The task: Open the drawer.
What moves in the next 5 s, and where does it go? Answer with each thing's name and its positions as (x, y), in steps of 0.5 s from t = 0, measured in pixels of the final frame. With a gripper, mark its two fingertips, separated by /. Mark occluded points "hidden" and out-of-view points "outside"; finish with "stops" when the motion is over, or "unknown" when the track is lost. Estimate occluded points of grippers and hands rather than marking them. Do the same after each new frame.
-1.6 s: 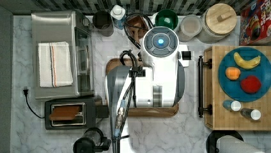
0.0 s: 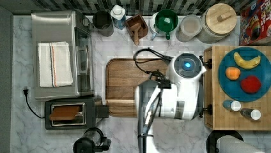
wooden drawer with black handle: (233, 87) (233, 87) (233, 87) (233, 87) (233, 87) (233, 87) (233, 87) (233, 87) (233, 87) (227, 87) (211, 87)
gripper: (184, 86)/(164, 82) (204, 91)/(184, 89) (210, 87)/(190, 86) (215, 72)/(194, 73) (214, 77)/(194, 78) (210, 86)/(191, 87) (204, 88)/(187, 88) (205, 91)/(187, 88) (204, 88)/(187, 83) (200, 87)/(183, 81) (177, 82)/(160, 79)

